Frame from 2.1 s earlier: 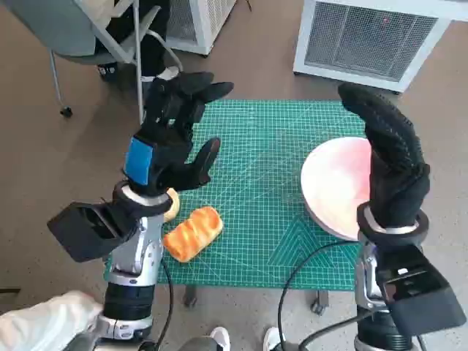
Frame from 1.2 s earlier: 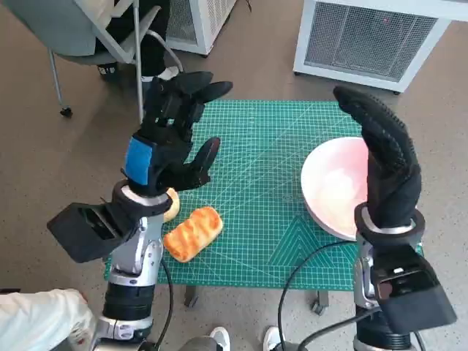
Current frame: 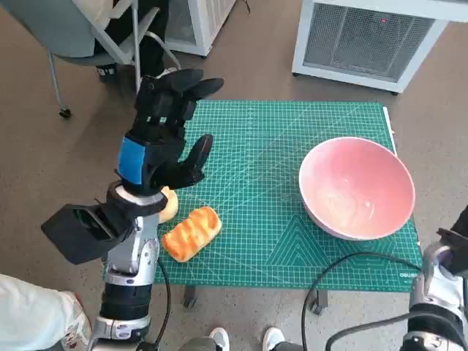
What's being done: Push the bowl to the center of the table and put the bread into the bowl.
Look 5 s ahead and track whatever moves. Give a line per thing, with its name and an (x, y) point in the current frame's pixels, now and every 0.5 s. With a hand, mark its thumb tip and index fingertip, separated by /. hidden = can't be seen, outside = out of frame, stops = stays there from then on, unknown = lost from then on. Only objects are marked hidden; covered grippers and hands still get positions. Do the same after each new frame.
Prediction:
pink bowl: (358, 189) (358, 189) (354, 186) (334, 177) (309, 174) (285, 171) stops
hand on the left: (209, 136)/(222, 82) (204, 135)/(214, 79) (197, 135)/(207, 79) (189, 139)/(197, 84) (179, 143)/(183, 88) (175, 153)/(175, 97) (177, 181)/(173, 122) (178, 222)/(186, 163) (186, 252)/(203, 198) (204, 254)/(216, 200) (214, 250)/(223, 201)
hand on the right: outside (466, 170)/(456, 155) (454, 171)/(427, 159) (417, 158)/(391, 150) (394, 142)/(367, 135) (375, 124)/(347, 118) (393, 97)/(362, 85) (410, 88)/(373, 52) (388, 111)/(353, 68) (376, 120)/(343, 76) (369, 126)/(334, 82)

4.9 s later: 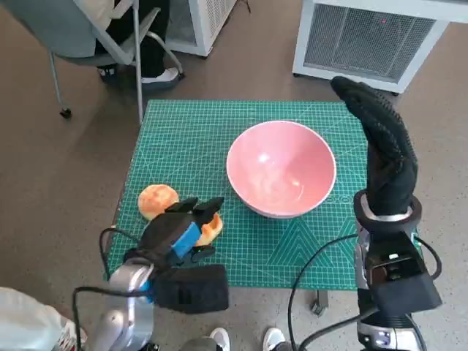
long striped bread: (192, 234) (193, 234) (195, 235) (194, 235) (186, 225) (189, 172) (228, 137) (272, 142) (285, 159) (282, 163) (283, 175)
hand on the left: (214, 250)/(222, 200) (216, 249)/(224, 203) (216, 246)/(225, 204) (214, 245)/(226, 212) (207, 233)/(218, 200) (213, 187)/(222, 146) (250, 158)/(267, 118) (286, 162)/(314, 130) (294, 179)/(322, 151) (282, 173)/(318, 129) (222, 167)/(254, 111)
hand on the right: (369, 124)/(335, 81) (367, 128)/(332, 85) (368, 129)/(333, 86) (366, 129)/(331, 87) (369, 129)/(335, 86) (372, 131)/(338, 88) (377, 133)/(344, 90) (383, 134)/(350, 91) (388, 136)/(358, 93) stops

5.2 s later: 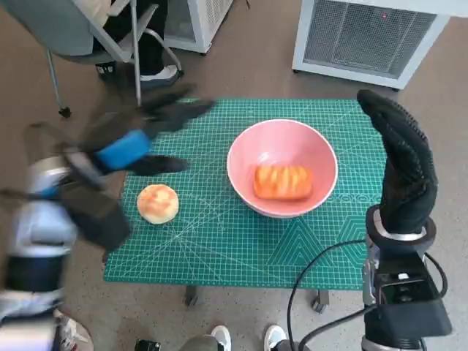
round bread bun: (159, 203) (159, 203) (159, 203) (159, 203) (161, 201) (162, 199) (164, 183) (190, 144) (252, 124) (274, 158) (279, 159)
hand on the left: (185, 165)/(213, 104) (142, 185)/(165, 127) (143, 203)/(163, 151) (158, 209)/(179, 162) (165, 207)/(184, 173) (169, 205)/(184, 182) (171, 190)/(184, 170) (195, 155)/(210, 131) (255, 138)/(275, 116) (276, 167)/(304, 139) (281, 169)/(314, 125)

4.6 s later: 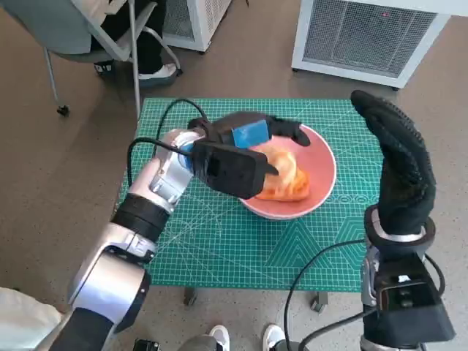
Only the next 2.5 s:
round bread bun: (276, 165) (279, 157) stops
hand on the left: (277, 173)/(307, 143) (281, 168)/(316, 121) (266, 145)/(279, 79) (246, 132)/(246, 55) (232, 136)/(238, 64) (227, 137)/(235, 69)
hand on the right: (386, 137)/(354, 95) (392, 139)/(360, 96) (396, 133)/(364, 88) (396, 122)/(365, 75) (393, 109)/(361, 62) (392, 103)/(361, 56)

